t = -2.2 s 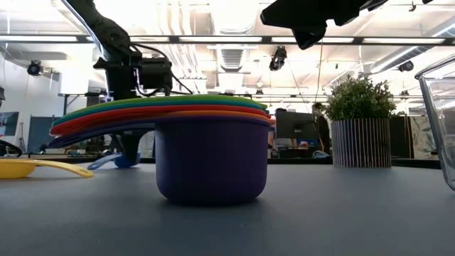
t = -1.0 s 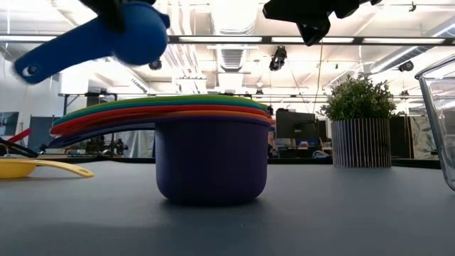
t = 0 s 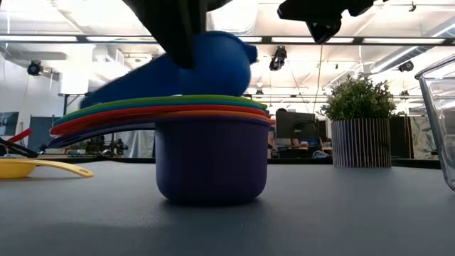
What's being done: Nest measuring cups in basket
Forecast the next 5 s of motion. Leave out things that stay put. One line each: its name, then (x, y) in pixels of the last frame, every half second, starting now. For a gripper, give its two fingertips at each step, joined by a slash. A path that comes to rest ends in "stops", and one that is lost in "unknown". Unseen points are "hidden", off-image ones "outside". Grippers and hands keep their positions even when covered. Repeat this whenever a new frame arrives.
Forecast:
blue measuring cup: (186, 73) (187, 98) (188, 108) stops
yellow measuring cup: (30, 169) (30, 169) (30, 169) (31, 169) (31, 169) (65, 141) (122, 95) (149, 74) (155, 71) (158, 72) (153, 75)
robot's left gripper: (191, 64)/(184, 62) (176, 59)/(151, 53) (115, 87)/(99, 84) (57, 143)/(41, 145) (54, 167)/(35, 174) (85, 160)/(73, 164) (140, 107)/(134, 104) (172, 75)/(167, 70) (175, 72)/(169, 70) (177, 72)/(172, 71) (175, 77)/(170, 77)
robot's right gripper: (277, 6)/(277, 6) (279, 10)/(279, 10) (279, 11)/(279, 11) (277, 14)/(277, 14) (278, 15)/(278, 15) (278, 16)/(278, 16) (275, 12)/(275, 12) (241, 39)/(242, 44) (221, 36)/(228, 58) (204, 34)/(208, 60) (186, 42)/(193, 66)

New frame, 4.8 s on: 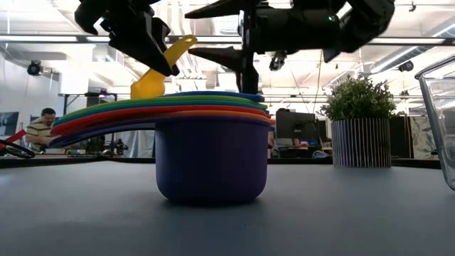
yellow measuring cup: (159, 73) (145, 77) (161, 158) hidden hidden hidden hidden hidden hidden hidden hidden
robot's left gripper: (177, 74)/(171, 74) (175, 78)/(171, 78) (173, 78)/(172, 78) (169, 81)/(168, 81) (183, 130)/(180, 131) (178, 156)/(175, 156) (168, 163)/(165, 164) (181, 167)/(178, 168) (222, 142)/(219, 143) (227, 142)/(220, 144) (243, 150)/(223, 159)
robot's right gripper: (190, 21)/(193, 49) (188, 52)/(191, 62) (190, 65)/(190, 65) (217, 58)/(217, 58) (267, 26)/(267, 26) (274, 36)/(274, 36) (274, 37)/(274, 37) (274, 35)/(274, 35) (282, 14)/(282, 14) outside outside

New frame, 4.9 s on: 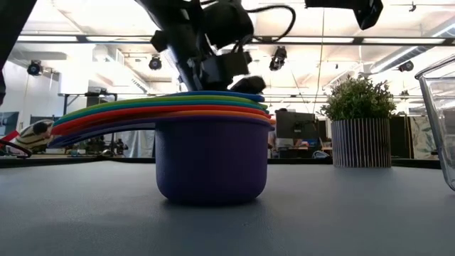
yellow measuring cup: hidden hidden hidden (213, 90) (179, 27) (186, 42) (189, 61) (192, 80) (195, 100) stops
robot's left gripper: (245, 145)/(226, 154) (235, 171)/(223, 176) (215, 152)/(215, 152) (214, 94)/(214, 94) (202, 38)/(202, 38) (204, 50)/(204, 50) (200, 77)/(200, 77) (199, 83)/(196, 67) (185, 64)/(179, 52) (166, 79)/(163, 71) (164, 96)/(162, 90)
robot's right gripper: outside outside (305, 0)/(305, 0) (306, 0)/(306, 0) (307, 1)/(307, 1) (307, 0)/(307, 0) (307, 1)/(307, 1) (307, 1)/(307, 1) outside outside outside

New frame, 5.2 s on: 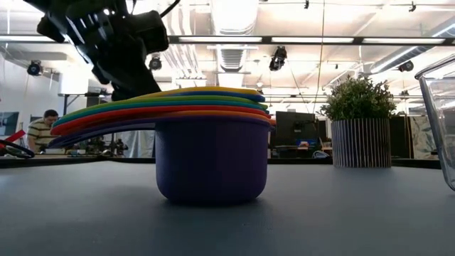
blue measuring cup: (188, 108) (185, 110) (182, 114) (197, 123) (203, 126) (203, 126) (203, 126) (203, 126) (205, 133) (210, 135) (210, 135)
yellow measuring cup: (195, 100) (190, 103) (179, 109) (198, 117) (206, 121) (206, 121) (206, 121) (206, 121) (214, 131) (218, 133) (218, 132)
purple measuring cup: (199, 156) (198, 157) (203, 156) (193, 156) (189, 156) (189, 156) (189, 156) (189, 156) (182, 152) stops
orange measuring cup: (196, 142) (194, 143) (197, 145) (193, 146) (192, 146) (192, 146) (192, 146) (192, 146) (188, 145) stops
red measuring cup: (188, 132) (186, 134) (191, 137) (194, 140) stops
teal measuring cup: (186, 123) (185, 125) (188, 128) (195, 133) (198, 135) stops
green measuring cup: (185, 114) (183, 117) (184, 121) (196, 127) (200, 130) (200, 130) (200, 130) (200, 130) (200, 135) stops
robot's left gripper: (165, 109)/(163, 103) (173, 129)/(171, 123) (161, 134)/(159, 126) (156, 131)/(153, 123) (161, 111)/(157, 102) (164, 60)/(162, 53) (155, 58)/(154, 53) (147, 49)/(146, 43) (149, 31)/(147, 25) (147, 29)/(144, 22) (144, 47)/(138, 40)
robot's right gripper: outside (212, 132)/(212, 132) (231, 132)/(231, 132) (228, 133)/(228, 133) (236, 76)/(236, 76) (239, 81)/(245, 85) (206, 71)/(235, 89) (194, 72)/(229, 97) (188, 107)/(223, 123) (209, 110)/(238, 118) (217, 92)/(243, 97)

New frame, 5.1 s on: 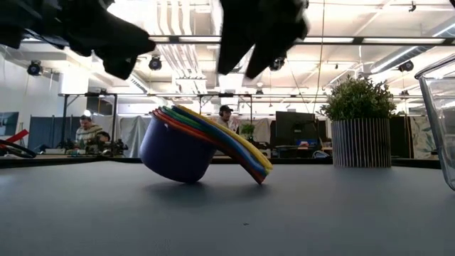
blue measuring cup: (210, 135) (210, 135) (194, 130) (183, 126) (183, 126) (183, 126) (183, 126) (183, 126) (185, 126) (185, 125) hidden
yellow measuring cup: (218, 132) (218, 132) (199, 125) (187, 121) (187, 121) (187, 121) (187, 121) (187, 121) (188, 121) (188, 120) hidden
purple measuring cup: (181, 151) (181, 151) (173, 154) (167, 156) (167, 156) (167, 156) (167, 156) (167, 156) (167, 156) (168, 155) (223, 110)
orange measuring cup: (188, 145) (188, 145) (178, 146) (171, 147) (171, 147) (171, 147) (171, 147) (171, 147) (171, 147) (172, 146) hidden
red measuring cup: (194, 142) (194, 142) (182, 141) (174, 141) (174, 141) (174, 141) (174, 141) (174, 141) (175, 141) (175, 139) hidden
teal measuring cup: (199, 138) (199, 138) (186, 136) (177, 135) (177, 135) (177, 135) (177, 135) (177, 135) (178, 135) (178, 133) hidden
green measuring cup: (203, 136) (203, 136) (189, 133) (180, 131) (180, 131) (180, 131) (180, 131) (180, 131) (180, 130) (181, 129) hidden
robot's left gripper: (152, 46)/(147, 39) (189, 76)/(185, 72) (187, 104)/(184, 100) (180, 105)/(177, 102) (179, 106)/(176, 103) (182, 106)/(179, 102) (181, 107)/(178, 104) (181, 108)/(178, 105) (181, 108)/(178, 105) (181, 108)/(178, 105) (170, 83)/(167, 79)
robot's right gripper: (225, 75)/(251, 80) (236, 52)/(263, 54) (190, 26)/(223, 56) (183, 78)/(214, 102) (195, 95)/(220, 111) (195, 119)/(221, 127) (207, 143)/(229, 146) (208, 152)/(227, 152) (218, 151)/(228, 151) (224, 153)/(229, 152) (235, 109)/(239, 110)

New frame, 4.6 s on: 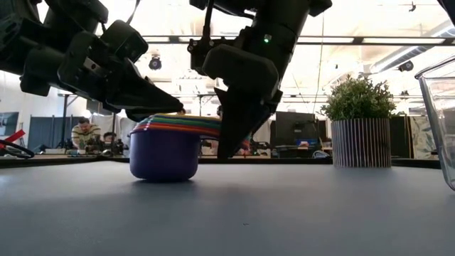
purple measuring cup: (168, 154) (236, 99) (304, 44) (376, 2) (439, 10) (452, 16) hidden hidden hidden hidden hidden
robot's left gripper: (181, 108)/(178, 105) (162, 78)/(158, 74) (146, 61)/(142, 56) (148, 67)/(144, 62) (148, 70)/(144, 65) (148, 70)/(144, 65) (150, 82)/(147, 77) (152, 88)/(149, 84) (154, 82)/(150, 77) (156, 15)/(151, 8) (149, 7)/(144, 1)
robot's right gripper: (224, 151)/(229, 150) (247, 100)/(250, 101) (330, 5)/(326, 17) outside outside outside outside outside outside outside (338, 7)/(338, 7)

